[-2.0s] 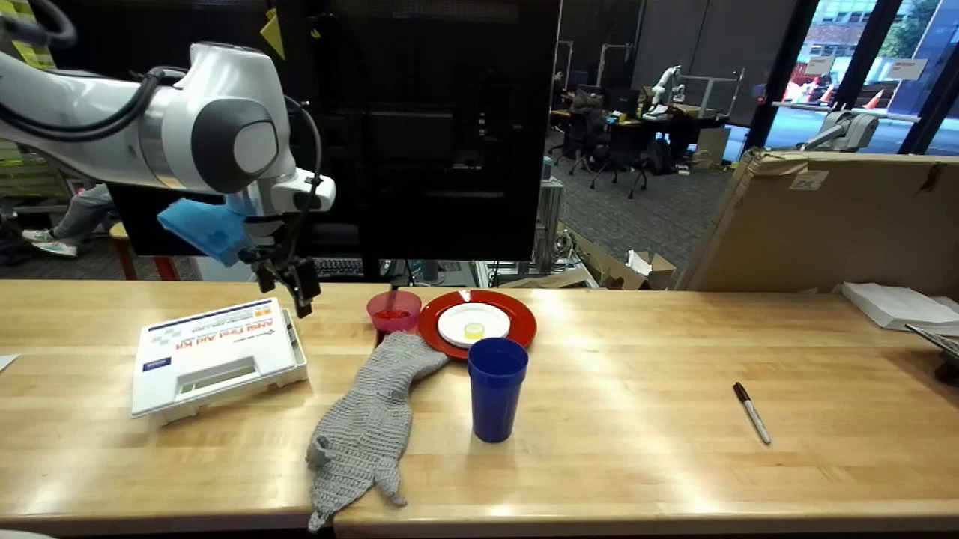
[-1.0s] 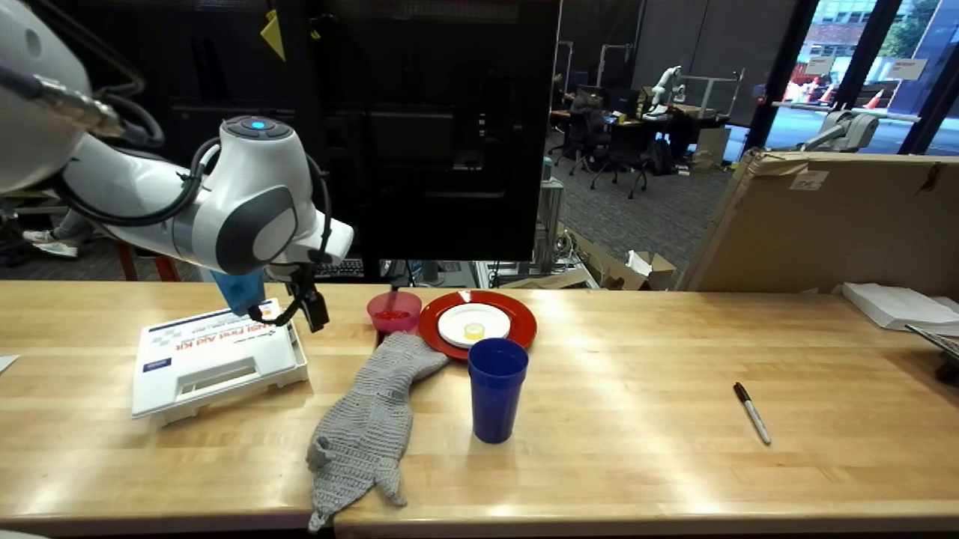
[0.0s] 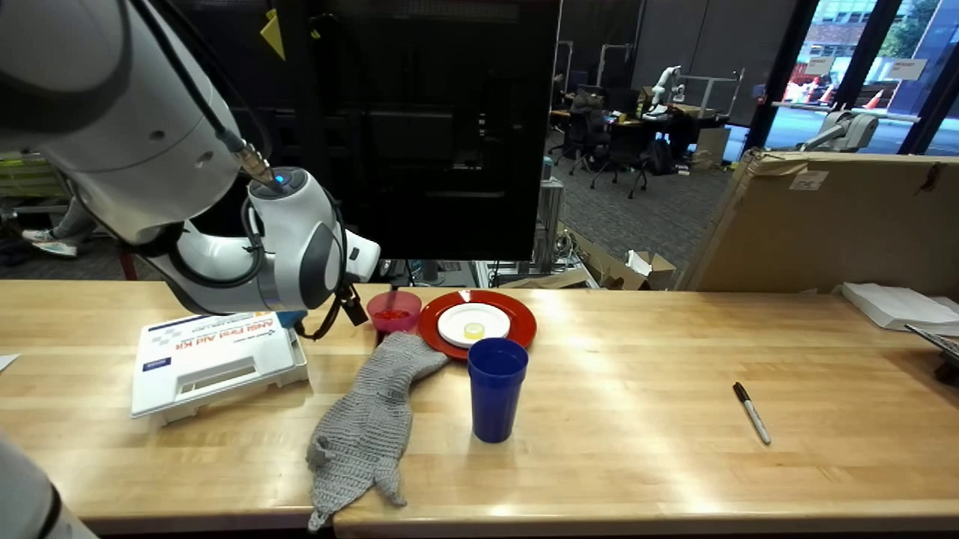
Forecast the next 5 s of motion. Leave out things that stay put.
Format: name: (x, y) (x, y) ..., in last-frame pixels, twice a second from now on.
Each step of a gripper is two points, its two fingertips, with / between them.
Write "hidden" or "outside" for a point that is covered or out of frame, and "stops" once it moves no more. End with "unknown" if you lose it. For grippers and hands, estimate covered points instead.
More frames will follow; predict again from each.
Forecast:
gripper: (362, 320)/(344, 287) (369, 308)/(353, 276) (390, 315)/(374, 284) (393, 315)/(379, 285) (385, 301)/(371, 272) (376, 304)/(367, 275) (376, 308)/(371, 278) (379, 320)/(379, 289) (384, 325)/(386, 294) (378, 329)/(382, 298) (377, 331)/(382, 301)

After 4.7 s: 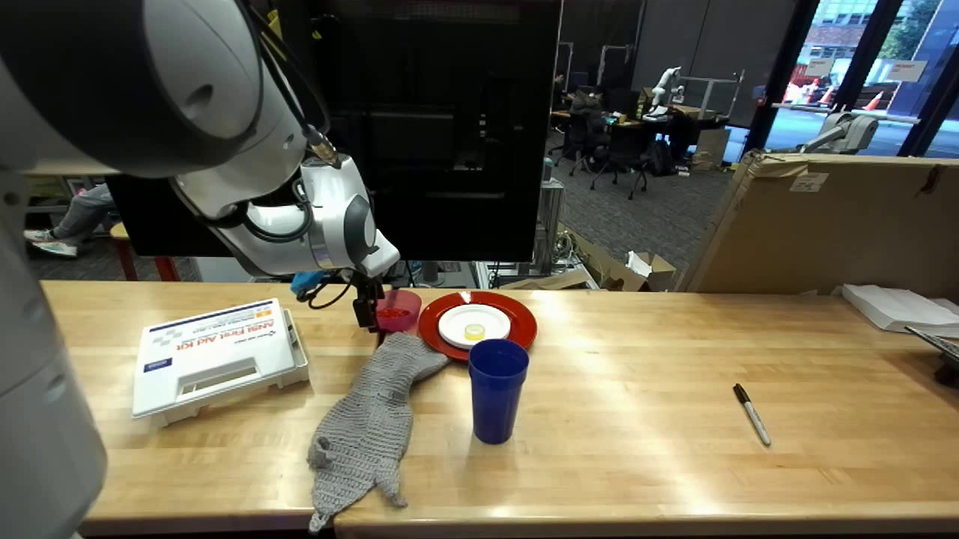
pink plastic bowl: (394, 310) (394, 310) (394, 310) (394, 312) (390, 312) (379, 310) (359, 275) (339, 231) (332, 196) (338, 190) (342, 210)
pile of small red pieces: (393, 316) (393, 316) (393, 316) (393, 317) (390, 317) (379, 316) (359, 283) (339, 240) (332, 205) (338, 199) (341, 218)
gripper: (375, 330)/(380, 299) (381, 336)/(386, 305) (391, 342)/(395, 316) (390, 337)/(392, 329) (388, 332)/(388, 331) (377, 331)/(377, 329) (362, 295)/(362, 294) (315, 238)/(316, 237) (323, 210)/(324, 209) (321, 201)/(322, 200) (325, 227)/(326, 226)

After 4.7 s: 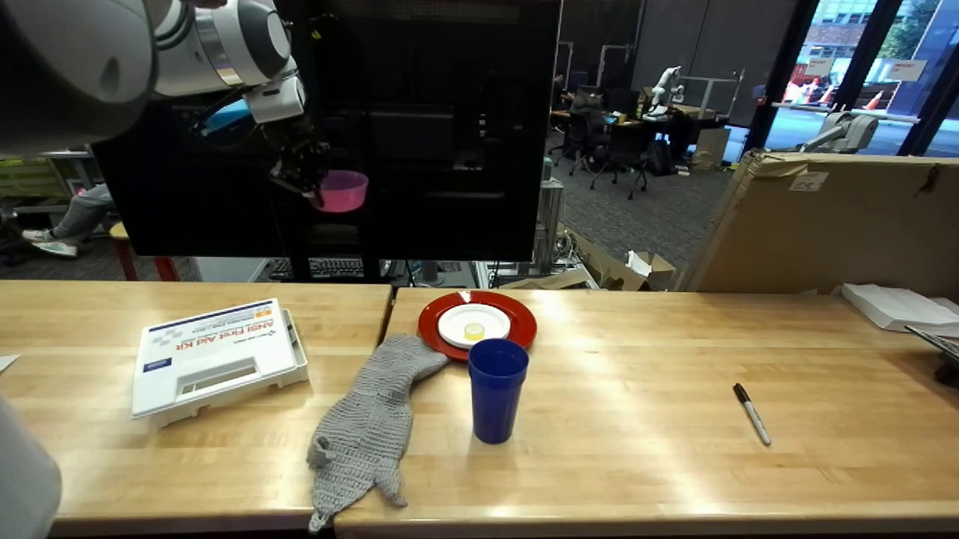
pink plastic bowl: (339, 190) (343, 220) (348, 250) (352, 274) (368, 291) (407, 304) (420, 318) (426, 332) (432, 346) (459, 363) (491, 368)
pile of small red pieces: (339, 199) (342, 227) (345, 255) (348, 277) (364, 292) (404, 306) (417, 320) (423, 334) (429, 348) (455, 365) (486, 372)
gripper: (320, 206)/(321, 205) (324, 238)/(326, 237) (318, 269)/(320, 268) (319, 291)/(321, 290) (334, 305)/(335, 304) (371, 316)/(373, 315) (396, 337)/(398, 337) (396, 343)/(398, 343) (391, 347)/(393, 347) (412, 373)/(415, 373) (458, 383)/(460, 382)

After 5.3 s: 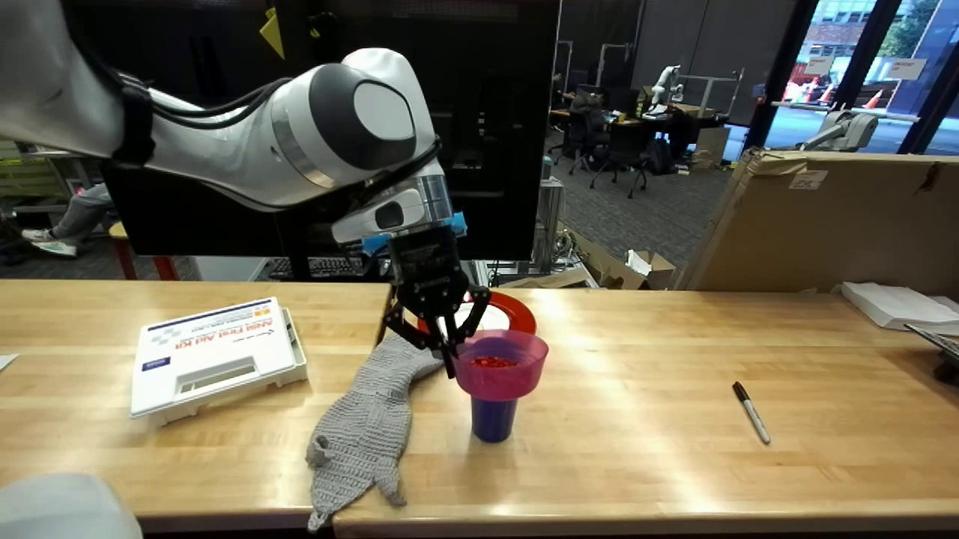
pink plastic bowl: (499, 364) (491, 361) (487, 361) (486, 366) (482, 365) (485, 365) (490, 367) (495, 369) (502, 361) (508, 354) (515, 343)
pile of small red pieces: (494, 370) (489, 370) (485, 372) (484, 376) (482, 376) (484, 377) (489, 379) (494, 381) (501, 373) (508, 366) (515, 356)
gripper: (456, 377)/(459, 376) (453, 374)/(456, 373) (439, 377)/(442, 377) (440, 384)/(443, 383) (438, 376)/(441, 375) (446, 379)/(449, 378) (446, 383)/(449, 382) (452, 386)/(454, 385) (464, 371)/(466, 371) (471, 369)/(473, 369) (479, 359)/(482, 358)

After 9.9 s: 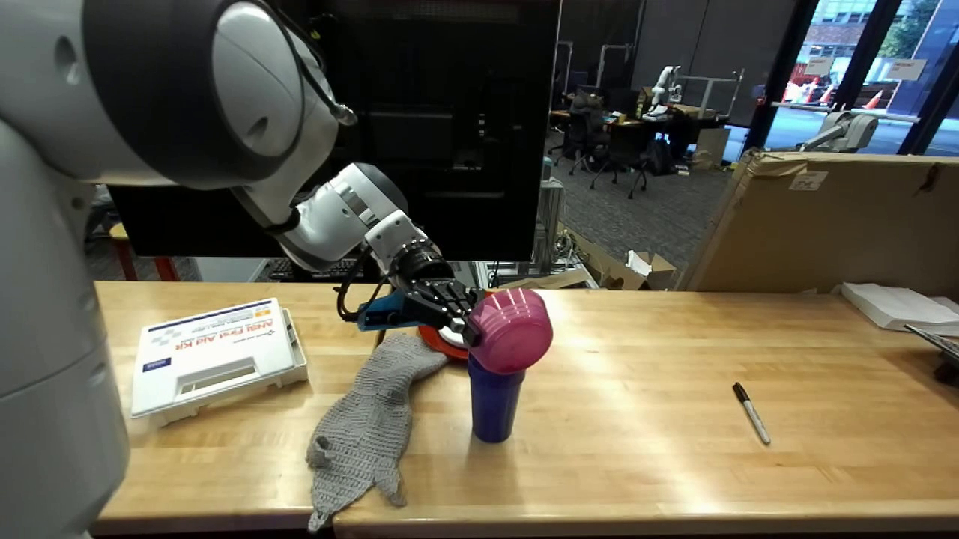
pink plastic bowl: (509, 331) (508, 331) (508, 328) (508, 325) (508, 326) (511, 322) (511, 323) (516, 322) (522, 320) (529, 318) (544, 299)
gripper: (480, 342)/(482, 341) (482, 341)/(484, 340) (481, 338)/(484, 338) (483, 332)/(485, 332) (482, 332)/(484, 332) (486, 325)/(488, 325) (486, 324)/(488, 324) (487, 323)/(489, 324) (490, 326)/(492, 326) (505, 327)/(507, 327) (524, 308)/(525, 308)

